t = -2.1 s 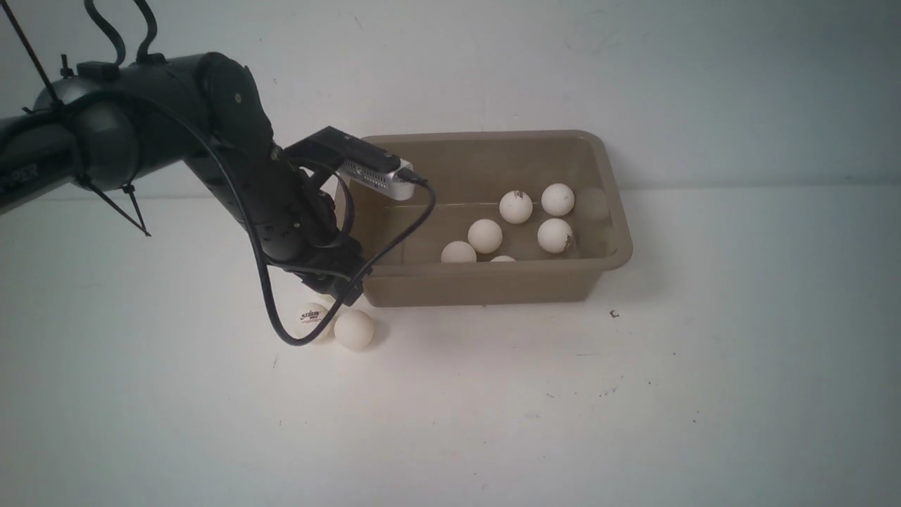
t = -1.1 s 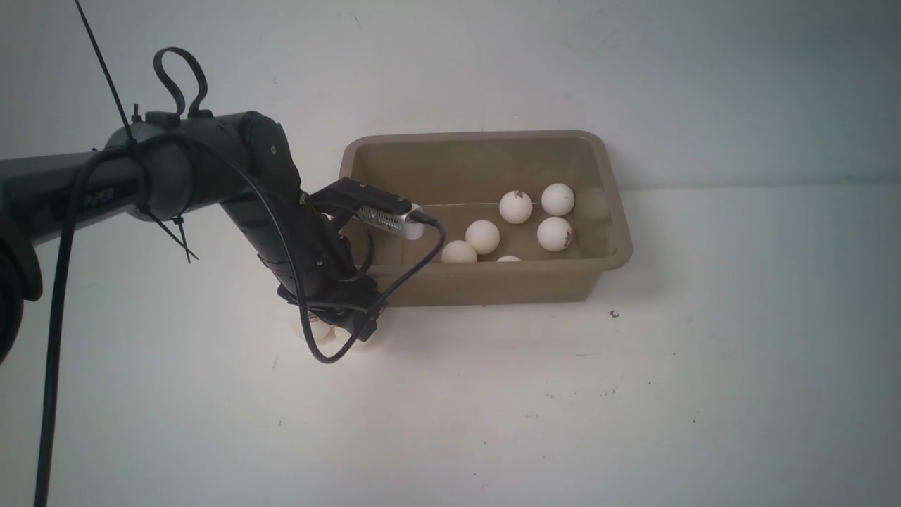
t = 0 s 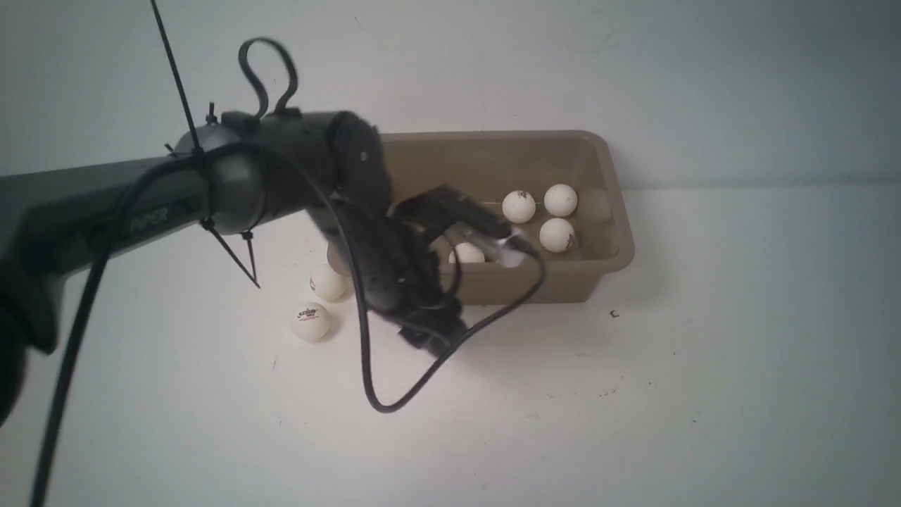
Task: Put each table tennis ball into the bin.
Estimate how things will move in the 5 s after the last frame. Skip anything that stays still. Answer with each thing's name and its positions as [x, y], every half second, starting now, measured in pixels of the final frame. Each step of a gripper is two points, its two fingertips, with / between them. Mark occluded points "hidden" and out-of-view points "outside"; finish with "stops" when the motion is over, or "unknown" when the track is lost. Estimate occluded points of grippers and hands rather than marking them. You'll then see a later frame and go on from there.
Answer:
robot's left gripper: [421, 332]/[446, 354] [394, 202]/[421, 225] [409, 215]/[443, 240] [301, 173]/[339, 196] [280, 285]/[315, 303] [292, 311]/[326, 328] [297, 313]/[330, 329] [287, 288]/[315, 304] [367, 209]/[394, 228] [378, 201]/[412, 226] [218, 167]/[255, 183]

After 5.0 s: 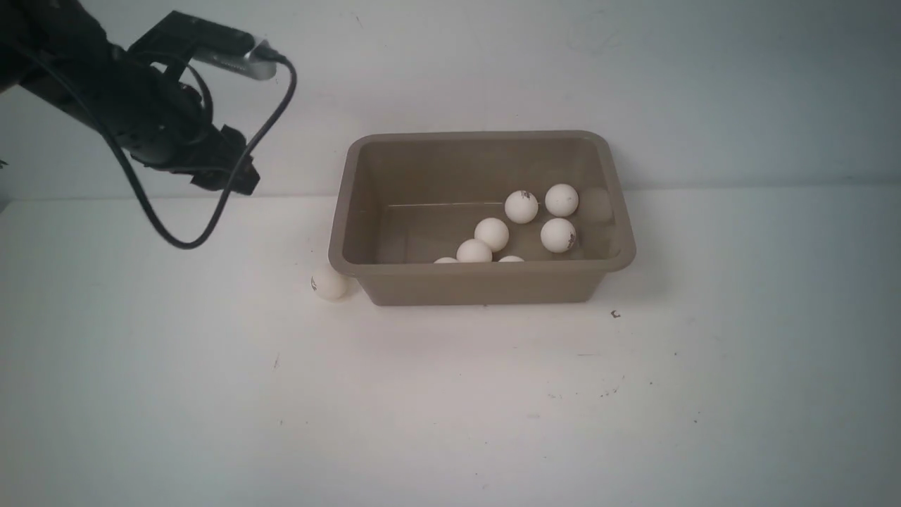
white table tennis ball: [329, 283] [329, 283] [329, 283] [329, 283] [329, 283] [329, 283] hidden hidden [408, 224] [469, 213] [499, 208]
robot's left gripper: [218, 167]/[255, 183] [255, 220]/[286, 228] [285, 253]/[314, 259] [305, 259]/[334, 266] [306, 256]/[335, 263] [314, 258]/[344, 269] [315, 287]/[344, 296] [308, 209]/[334, 219] [394, 226]/[416, 243] [376, 148]/[405, 174] [283, 137]/[296, 166]

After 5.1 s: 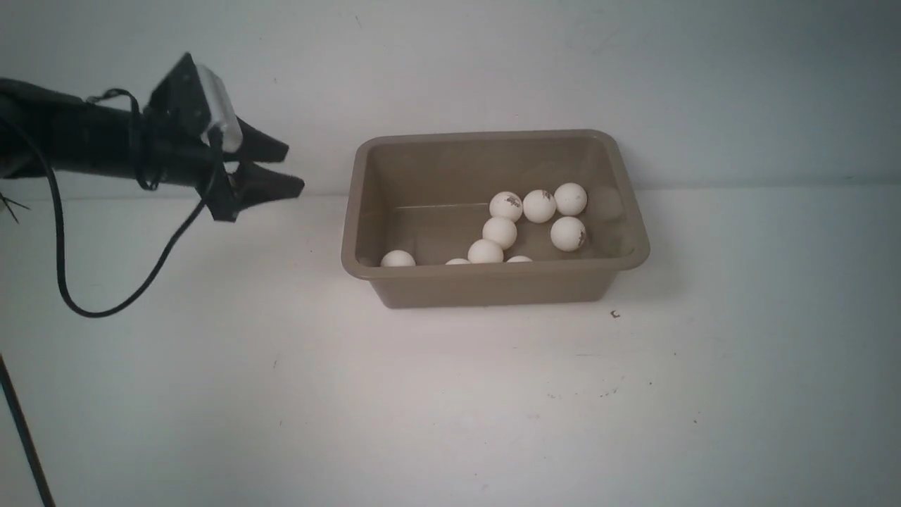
white table tennis ball: [398, 265] [400, 253] [402, 242] [404, 244] [406, 249] [407, 253] [407, 250] [407, 246] [397, 253] stops
white table tennis ball: hidden hidden hidden hidden hidden hidden hidden [442, 159] [445, 224] [452, 212] [451, 207]
robot's left gripper: [290, 163]/[301, 193] [314, 206]/[327, 233] [338, 207]/[350, 234] [352, 215]/[366, 242] [347, 211]/[366, 235] [346, 211]/[362, 230] [304, 129]/[317, 145] [434, 159]/[452, 178] [416, 182]/[439, 203] outside [247, 130]/[248, 131]

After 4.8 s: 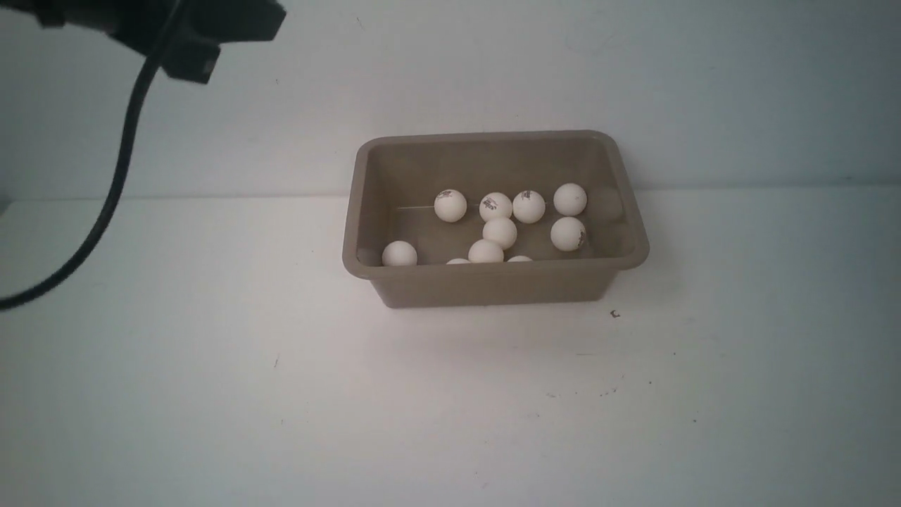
robot's left gripper: [277, 26]/[278, 27] [226, 240]/[228, 241] [199, 344]/[200, 345] [129, 349]/[130, 349] [127, 341]/[129, 342] [126, 341]/[128, 342] outside outside outside [2, 455]/[3, 455] outside

